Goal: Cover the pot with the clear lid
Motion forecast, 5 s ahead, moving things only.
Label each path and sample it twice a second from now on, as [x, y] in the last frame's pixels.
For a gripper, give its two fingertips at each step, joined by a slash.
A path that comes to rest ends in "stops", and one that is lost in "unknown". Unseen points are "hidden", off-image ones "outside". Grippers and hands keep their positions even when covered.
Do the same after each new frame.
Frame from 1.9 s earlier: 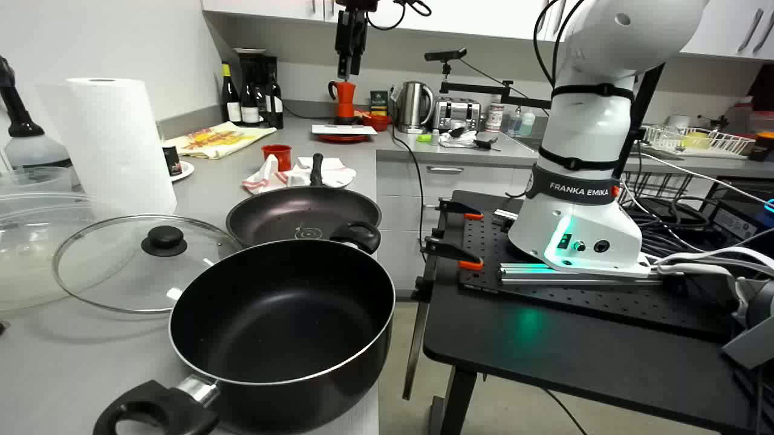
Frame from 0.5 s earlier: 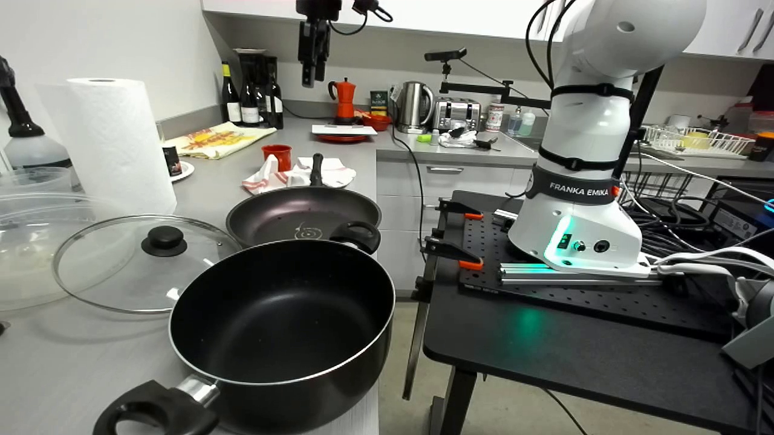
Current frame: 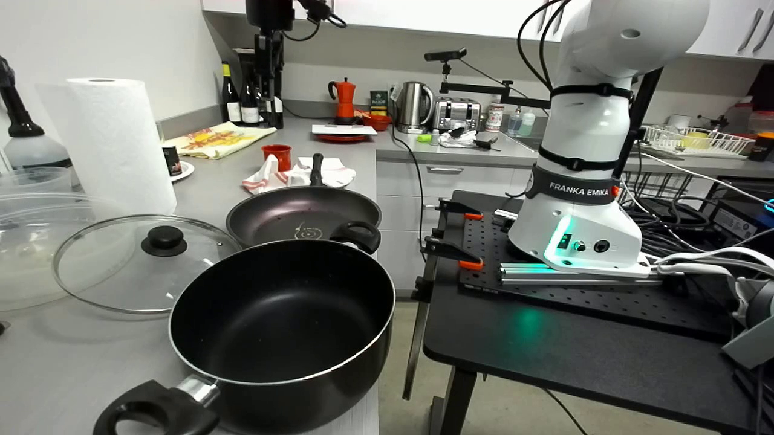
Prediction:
gripper: [275, 90]/[267, 101] [228, 107]/[222, 120] [187, 139]/[183, 156] [164, 178]/[160, 199] [157, 211]/[152, 235] [156, 225]/[149, 251] [154, 226]/[145, 252] [156, 229]/[143, 256] [174, 230]/[160, 257] [174, 231]/[166, 247] [176, 231]/[168, 245]

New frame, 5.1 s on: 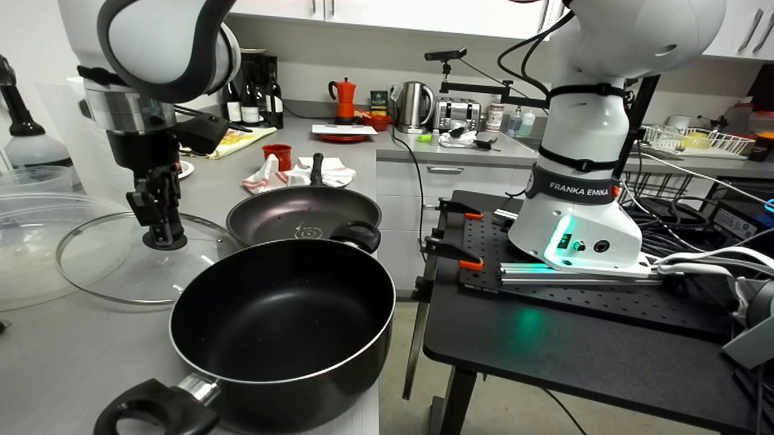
clear glass lid with black knob: [151, 257] [127, 218] [106, 188] [128, 166] [182, 140] [205, 144] [209, 184] [225, 236] [229, 285] [223, 301] [230, 301]
gripper: [175, 229]/[167, 243] [161, 196]/[152, 210] [125, 159]/[115, 173] [153, 150]/[146, 164] [208, 100]/[206, 111] [221, 105]/[223, 114] [219, 145]/[225, 156] [241, 197]/[250, 211] [242, 240]/[251, 259] [243, 249]/[249, 272] [248, 250]/[252, 274]

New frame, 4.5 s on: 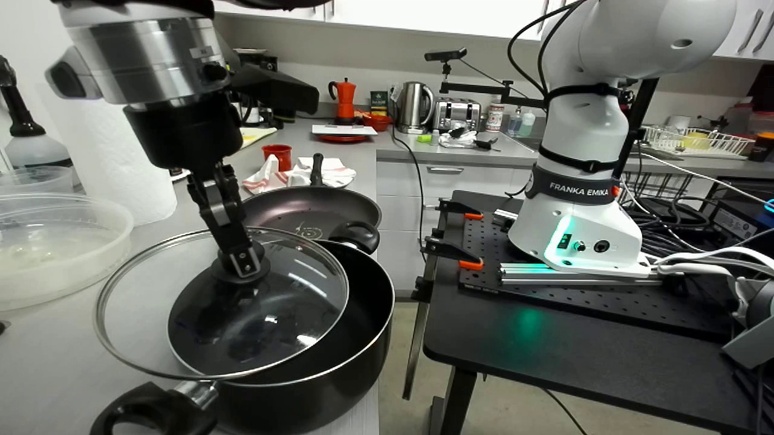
clear glass lid with black knob: [223, 302] [230, 301] [240, 300] [254, 298] [268, 299] [274, 296] [280, 294] [278, 302] stops
gripper: [243, 249]/[249, 272] [249, 250]/[252, 274] [261, 247]/[263, 272] [272, 244]/[274, 269] [287, 246]/[290, 271] [295, 242]/[297, 265] [294, 241]/[296, 263] [293, 251]/[296, 273] [290, 252]/[292, 273] stops

